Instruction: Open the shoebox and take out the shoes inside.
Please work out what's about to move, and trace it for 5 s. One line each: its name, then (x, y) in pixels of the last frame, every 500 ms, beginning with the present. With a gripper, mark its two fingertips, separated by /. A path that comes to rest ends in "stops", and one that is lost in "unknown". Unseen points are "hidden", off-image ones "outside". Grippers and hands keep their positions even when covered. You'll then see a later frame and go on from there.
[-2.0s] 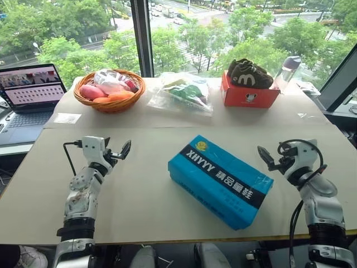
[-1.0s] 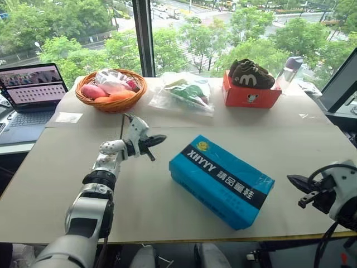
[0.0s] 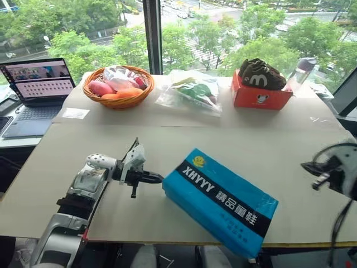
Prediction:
blue shoebox: (220, 202) (211, 198) (199, 187) (189, 171) (182, 166) (178, 166) (167, 163) (168, 161) (167, 161) (165, 161) (165, 156)
left gripper: (163, 177)/(164, 180) (168, 167)/(167, 171) (160, 163)/(159, 166) (147, 164)/(146, 168) (140, 161)/(140, 165) (129, 152)/(131, 158) (116, 71)/(120, 101) (112, 68)/(112, 101) (118, 83)/(120, 114) (124, 98)/(128, 127) (113, 97)/(116, 126)
right gripper: (301, 165)/(303, 163) (293, 210)/(295, 208) (244, 197)/(245, 195) (228, 165)/(230, 163) (226, 173)/(227, 171) (229, 190)/(231, 188) (212, 178)/(213, 176) (213, 149)/(215, 147) (206, 171)/(208, 169) (199, 194)/(201, 192) (199, 164)/(200, 162)

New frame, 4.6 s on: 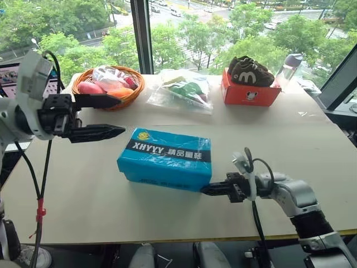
blue shoebox: (165, 160) (165, 155) (166, 150) (165, 149) (164, 147) (164, 146) (164, 145) (162, 143) (157, 129) (150, 110) (146, 111)
left gripper: (122, 101)/(126, 130) (110, 95)/(114, 124) (99, 90)/(101, 119) (101, 91)/(104, 120) (104, 93)/(108, 122) (107, 94)/(110, 124) (107, 95)/(110, 125) (104, 98)/(107, 129) (99, 104)/(102, 136) (98, 110)/(102, 143) (99, 114)/(103, 146)
right gripper: (200, 190)/(201, 189) (198, 157)/(200, 155) (197, 124)/(199, 122) (191, 147)/(193, 145) (185, 158)/(187, 157) (182, 165)/(183, 163) (180, 159)/(182, 157) (173, 140)/(174, 139) (171, 115)/(174, 113) (177, 100)/(180, 98) (178, 95)/(181, 94)

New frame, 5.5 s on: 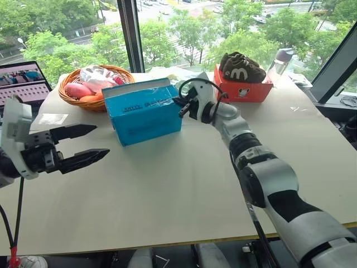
blue shoebox: (143, 112) (141, 111) (142, 113) (157, 144) stops
white shoe: hidden hidden (145, 114) (157, 139) (158, 139) (160, 138) (158, 137) (151, 126) (177, 108) (238, 110) (242, 127)
left gripper: (97, 127)/(110, 150) (97, 128)/(110, 151) (73, 110)/(93, 130) (73, 103)/(92, 123) (83, 110)/(102, 128) (94, 118)/(113, 133) (93, 117)/(112, 133) (94, 117)/(113, 133) (94, 117)/(113, 133) (102, 120)/(119, 136) (103, 120)/(119, 136)
right gripper: (172, 100)/(175, 98) (171, 98)/(173, 96) (176, 123)/(178, 121) (194, 176)/(196, 175) (181, 150)/(186, 142) (157, 128)/(166, 111) (160, 133)/(169, 124) (157, 111)/(159, 109) (187, 90)/(190, 88) (247, 94)/(249, 91) (250, 113)/(252, 109)

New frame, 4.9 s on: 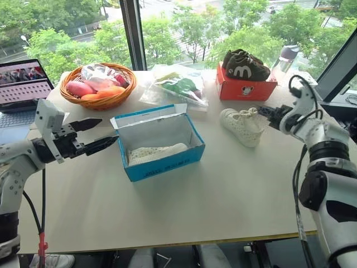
white shoe: (157, 155) (158, 155) (158, 154) (157, 154) (157, 154) (156, 154) (156, 154) (156, 154) (157, 151) (157, 149) (153, 120)
left gripper: (103, 119)/(119, 136) (102, 124)/(120, 140) (102, 128)/(120, 144) (103, 131)/(121, 146) (103, 133)/(122, 148) (103, 136)/(122, 151) (102, 138)/(122, 153) (99, 136)/(120, 152) (99, 136)/(121, 151) (102, 132)/(123, 148) (112, 125)/(131, 142)
right gripper: (256, 111)/(258, 108) (226, 123)/(225, 112) (196, 135)/(191, 116) (188, 149)/(179, 127) (188, 151)/(179, 131) (188, 139)/(184, 119) (186, 138)/(185, 118) (185, 149)/(181, 130) (182, 155)/(176, 139) (176, 152)/(175, 142) (175, 126)/(176, 117)

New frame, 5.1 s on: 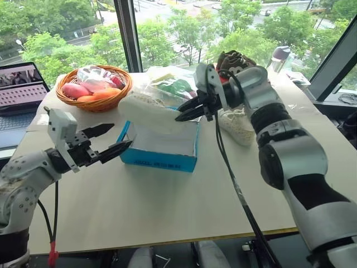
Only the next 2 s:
white shoe: (152, 113) (229, 94) (296, 79) (254, 102) (247, 107)
left gripper: (114, 124)/(133, 141) (133, 117)/(147, 135) (146, 113)/(158, 132) (132, 117)/(146, 135) (126, 117)/(142, 135)
right gripper: (175, 119)/(177, 110) (242, 105)/(247, 98) (299, 94)/(306, 91) (259, 116)/(266, 112) (253, 125)/(264, 117)

